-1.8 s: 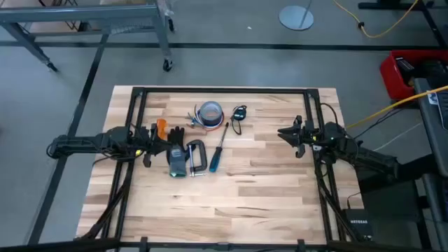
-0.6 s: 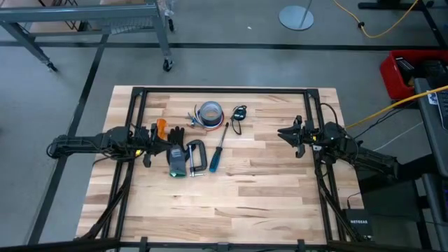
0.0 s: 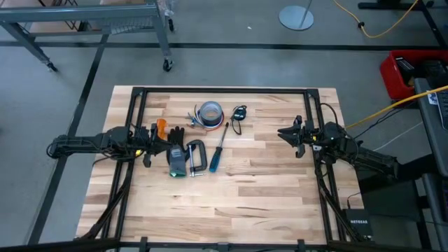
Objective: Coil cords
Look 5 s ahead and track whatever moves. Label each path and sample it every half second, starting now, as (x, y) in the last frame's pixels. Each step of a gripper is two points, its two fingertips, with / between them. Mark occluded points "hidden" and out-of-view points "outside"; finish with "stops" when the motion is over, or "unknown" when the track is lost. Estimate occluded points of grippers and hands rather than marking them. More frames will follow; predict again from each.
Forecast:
robot's left gripper: (173, 145)/(173, 147) (173, 145)/(173, 147) (169, 128)/(170, 129) (160, 119)/(161, 121) (175, 109)/(178, 116) (199, 94)/(203, 99) (224, 99)/(227, 104) (230, 105)/(234, 110) (232, 110)/(235, 115) stops
robot's right gripper: (277, 135)/(277, 132) (277, 135)/(277, 132) (279, 126)/(280, 123) (281, 122)/(282, 119) (282, 120)/(283, 117) (281, 120)/(282, 117) (279, 124)/(280, 121) stops

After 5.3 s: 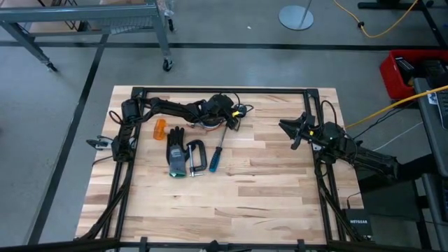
black spool of green wire: (240, 111) (245, 122) (251, 123) (255, 122) stops
black-framed safety glasses: (241, 118) (245, 129) (242, 139) (238, 147) stops
robot's left gripper: (236, 113)/(236, 113) (241, 124)/(241, 124) (239, 129)/(239, 129) (243, 126)/(243, 126) (253, 110)/(255, 117) (248, 115)/(247, 122) (251, 117)/(249, 123) (251, 117)/(249, 123) (253, 118)/(251, 123) (252, 119)/(252, 121) (252, 120)/(252, 120)

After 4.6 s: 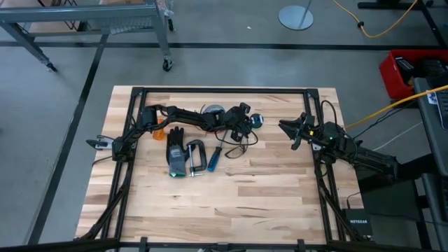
black spool of green wire: (256, 120) (256, 120) (256, 120) (256, 120) (256, 120) (254, 120) (250, 119) (248, 118) (248, 118) (249, 118) (248, 114)
robot's left gripper: (252, 120)/(252, 121) (253, 119)/(253, 119) (253, 118)/(253, 118) (248, 119)/(248, 119) (247, 122)/(247, 122) (245, 123)/(245, 123) (245, 122)/(245, 122) (241, 113)/(241, 114) (246, 116)/(244, 122) (248, 116)/(246, 121) (247, 115)/(247, 115)
robot's right gripper: (279, 125)/(280, 122) (280, 121)/(281, 119) (275, 126)/(277, 125) (273, 121)/(275, 121) (266, 121)/(269, 120) (263, 122)/(266, 122) (259, 122)/(261, 122) (254, 121)/(256, 121) (252, 121)/(254, 121) stops

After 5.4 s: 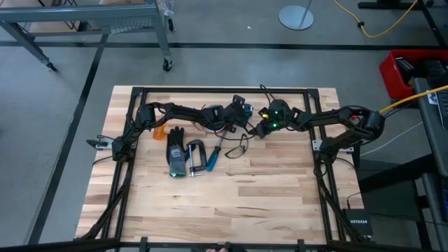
black spool of green wire: (246, 111) (241, 111) (227, 116) (233, 120) (239, 124) (238, 123) (237, 121) (236, 121) (236, 122) (237, 123) (240, 123)
robot's left gripper: (243, 109)/(243, 109) (240, 104)/(240, 104) (231, 117)/(231, 117) (233, 117)/(233, 117) (233, 119)/(233, 119) (233, 118)/(233, 118) (231, 115)/(231, 115) (228, 112)/(228, 112) (232, 116)/(232, 116) stops
robot's right gripper: (248, 133)/(249, 132) (250, 129)/(251, 128) (255, 120)/(256, 119) (253, 126)/(254, 124) (248, 124)/(248, 121) (247, 116)/(247, 113) (249, 123)/(247, 120) (244, 120)/(243, 117) (244, 119)/(243, 117) (244, 120)/(244, 120) (244, 122)/(244, 122)

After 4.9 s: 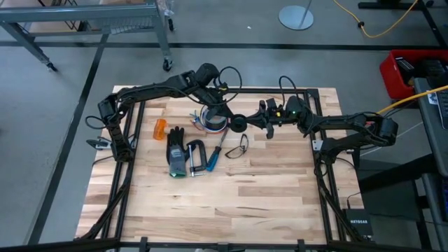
black spool of green wire: (238, 123) (246, 124) (253, 125) (264, 135) (259, 130) (259, 114) (262, 101) (263, 90) (263, 66) (266, 58) (261, 69)
robot's left gripper: (233, 116)/(233, 116) (231, 106)/(230, 108) (218, 122)/(217, 124) (221, 129)/(220, 131) (226, 134)/(225, 137) (234, 131)/(234, 131) (231, 106)/(231, 106) (216, 100)/(216, 100) (215, 103)/(215, 103) (216, 107)/(216, 107) (218, 110)/(218, 110)
robot's right gripper: (244, 121)/(244, 121) (245, 118)/(245, 118) (254, 117)/(254, 117) (267, 129)/(267, 129) (262, 124)/(262, 124) (259, 105)/(259, 105) (266, 95)/(266, 95) (265, 89)/(265, 89) (269, 64)/(269, 64) (270, 59)/(270, 59) (264, 68)/(264, 68)

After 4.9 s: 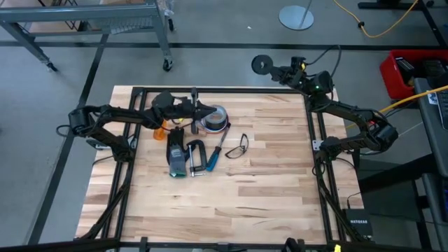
black spool of green wire: (262, 65) (255, 86) (253, 105) (244, 117) (236, 120) (232, 124) (232, 125) (232, 127) (231, 127) (230, 127) (231, 121)
robot's left gripper: (217, 110)/(217, 110) (218, 109)/(218, 110) (220, 114)/(219, 121) (221, 117)/(222, 124) (222, 121)/(222, 129) (223, 128)/(223, 131) (226, 127)/(225, 131) (227, 127)/(226, 132) (226, 125)/(226, 130) (226, 127)/(226, 128) (226, 121)/(226, 121)
robot's right gripper: (266, 66)/(266, 66) (259, 83)/(259, 83) (258, 102)/(257, 102) (247, 112)/(247, 112) (241, 116)/(241, 116) (239, 117)/(239, 117) (238, 121)/(238, 121) (238, 120)/(238, 120) (237, 123)/(237, 123) (236, 123)/(236, 123) (237, 114)/(237, 114)

